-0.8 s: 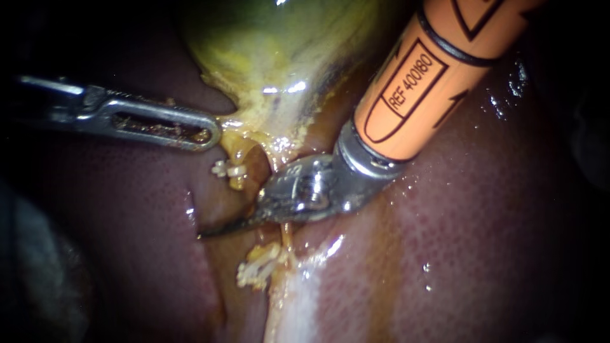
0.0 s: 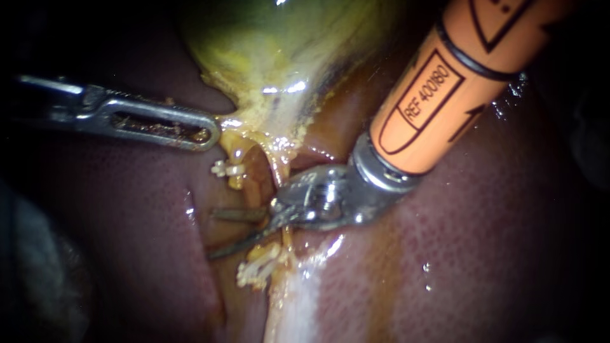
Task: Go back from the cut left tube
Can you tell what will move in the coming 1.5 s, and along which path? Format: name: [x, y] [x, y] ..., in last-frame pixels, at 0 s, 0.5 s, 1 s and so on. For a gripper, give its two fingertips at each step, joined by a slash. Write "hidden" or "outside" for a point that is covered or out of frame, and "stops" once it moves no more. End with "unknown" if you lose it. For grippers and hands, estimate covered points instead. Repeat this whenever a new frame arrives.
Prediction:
left gripper: [218, 134]/[217, 130] [217, 134]/[217, 130] [217, 134]/[216, 130] [237, 147]/[237, 140]
right gripper: [212, 212]/[209, 256] [292, 199]/[283, 253] [376, 167]/[378, 225] [403, 155]/[408, 214]

